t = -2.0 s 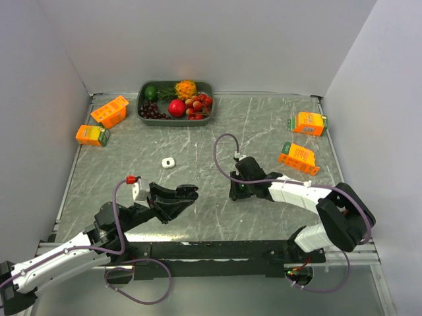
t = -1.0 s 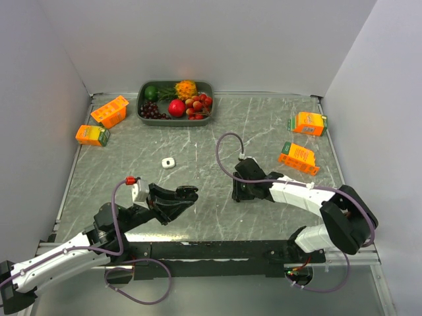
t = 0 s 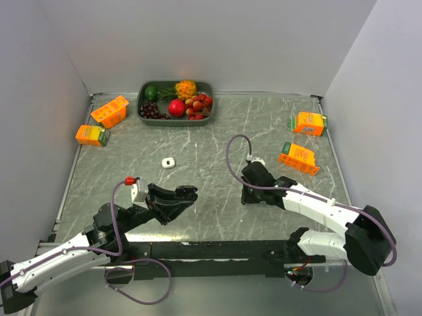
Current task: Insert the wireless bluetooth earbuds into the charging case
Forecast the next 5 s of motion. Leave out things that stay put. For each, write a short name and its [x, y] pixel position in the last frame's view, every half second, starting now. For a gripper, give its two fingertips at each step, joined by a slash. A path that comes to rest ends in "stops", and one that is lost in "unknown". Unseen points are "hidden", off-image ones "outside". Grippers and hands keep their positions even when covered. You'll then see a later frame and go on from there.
black charging case: [186, 192] [185, 192] [182, 192] [195, 197] [196, 201] [204, 203] [206, 207] [208, 210] [211, 214] stops
black earbud: hidden [229, 192] [213, 190] [212, 204] [216, 209] [212, 214] [209, 211] hidden hidden hidden hidden
robot's left gripper: [190, 195]/[192, 201] [189, 194]/[192, 200] [187, 194]/[189, 200] [199, 200]/[200, 207] [201, 205]/[200, 212] [210, 208]/[207, 215] [212, 212]/[209, 219] [212, 215]/[209, 222] [214, 219]/[211, 226] stops
robot's right gripper: [243, 198]/[243, 198] [228, 189]/[228, 189] [213, 187]/[213, 187] [214, 203]/[214, 203] [218, 207]/[218, 207] [211, 212]/[211, 212] [207, 210]/[207, 210] [203, 209]/[203, 209] stops

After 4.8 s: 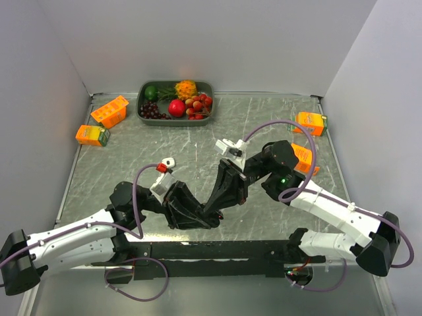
black charging case: [211, 215] [211, 215] [212, 215] [211, 215] [210, 214] [210, 213] [208, 212] [203, 205] [201, 194] [204, 195] [206, 196]
black earbud: hidden hidden hidden hidden hidden hidden [201, 210] [197, 204] [196, 193] hidden hidden
robot's left gripper: [213, 219]/[210, 226] [214, 219]/[211, 226] [214, 219]/[211, 226] [213, 219]/[210, 226] [213, 218]/[210, 225] [213, 217]/[211, 224] [211, 216]/[208, 223] [207, 208]/[206, 216] [207, 196]/[207, 203] [209, 198]/[210, 204] [211, 199]/[211, 205]
robot's right gripper: [204, 211]/[204, 211] [203, 213]/[203, 213] [203, 213]/[203, 213] [203, 212]/[203, 212] [204, 211]/[204, 211] [204, 211]/[201, 204] [203, 202]/[200, 191] [211, 195]/[210, 181] [203, 193]/[205, 184] [202, 194]/[204, 188] [202, 197]/[204, 191]

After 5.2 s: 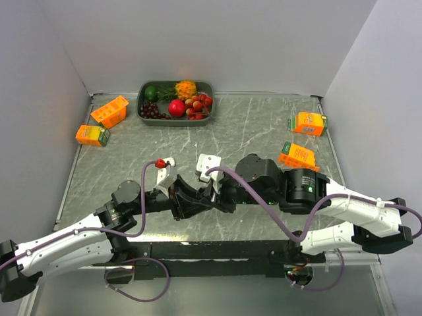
black charging case: [206, 196] [206, 196] [205, 196] [205, 197] [204, 198] [203, 201] [202, 204] stops
robot's left gripper: [210, 200]/[211, 206] [210, 200]/[211, 206] [210, 200]/[211, 206] [209, 200]/[210, 207] [209, 200]/[209, 206] [207, 203]/[207, 210] stops
robot's right gripper: [201, 200]/[202, 194] [201, 201]/[202, 196] [202, 198]/[202, 198] [204, 194]/[204, 194] [207, 195]/[207, 195] [202, 204]/[202, 204] [199, 204]/[199, 204] [199, 205]/[199, 205] [199, 206]/[199, 206] [199, 205]/[199, 205] [199, 203]/[200, 200]

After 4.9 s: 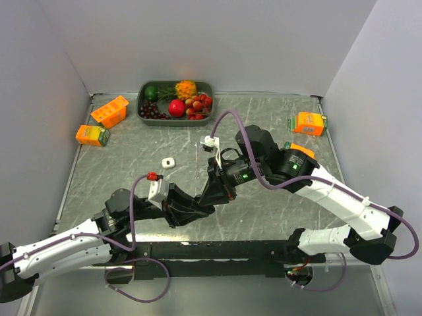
black charging case: [203, 205] [203, 204] [204, 204] [204, 204] [203, 203] [202, 203] [202, 201] [202, 199] [202, 197] stops
robot's left gripper: [207, 206]/[208, 213] [207, 206]/[208, 213] [208, 206]/[208, 213] [208, 206]/[208, 213] [208, 205]/[208, 212] [206, 204]/[206, 211] [206, 203]/[206, 210] [206, 199]/[207, 206] [206, 198]/[207, 204] [206, 196]/[207, 203] [205, 194]/[207, 201]
robot's right gripper: [199, 203]/[200, 201] [200, 200]/[200, 200] [199, 202]/[199, 202] [199, 203]/[199, 203] [198, 206]/[199, 200] [205, 192]/[206, 186] [208, 181]/[208, 181] [204, 191]/[204, 191] [205, 190]/[205, 190] [207, 193]/[207, 193] [202, 202]/[202, 202]

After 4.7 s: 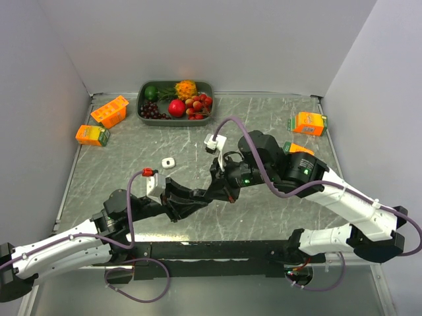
black charging case: [201, 196] [202, 196] [202, 197] [203, 199] [203, 200] [202, 200] [197, 192] [196, 192] [196, 193] [196, 196] [195, 203]
robot's left gripper: [206, 196]/[207, 202] [206, 195]/[207, 201] [205, 196]/[206, 203] [206, 197]/[207, 204] [206, 199]/[207, 206] [205, 200]/[207, 207] [202, 191]/[204, 197] [202, 191]/[203, 198] [202, 193]/[203, 200] [203, 195]/[204, 202] [200, 204]/[200, 211]
robot's right gripper: [204, 197]/[204, 197] [206, 195]/[206, 195] [204, 185]/[204, 185] [202, 193]/[202, 193] [201, 195]/[201, 195] [200, 196]/[200, 196] [198, 202]/[206, 186] [201, 196]/[210, 181] [202, 196]/[211, 181] [203, 192]/[212, 177] [208, 196]/[213, 183]

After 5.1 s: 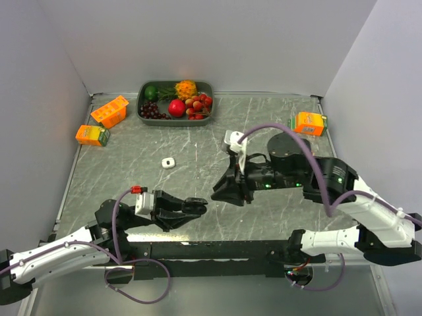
black charging case: [195, 206] [198, 215] [198, 215] [198, 213] stops
robot's left gripper: [199, 206]/[200, 214] [204, 222]/[202, 230] [204, 217]/[203, 225] [205, 214]/[204, 222] stops
robot's right gripper: [211, 196]/[213, 190] [213, 221]/[213, 221] [204, 219]/[205, 216] [191, 216]/[192, 211] [191, 210]/[192, 205] [202, 210]/[203, 207] [208, 219]/[208, 216] [204, 220]/[205, 216] [205, 216]/[205, 215] [205, 214]/[205, 214] [207, 209]/[207, 209]

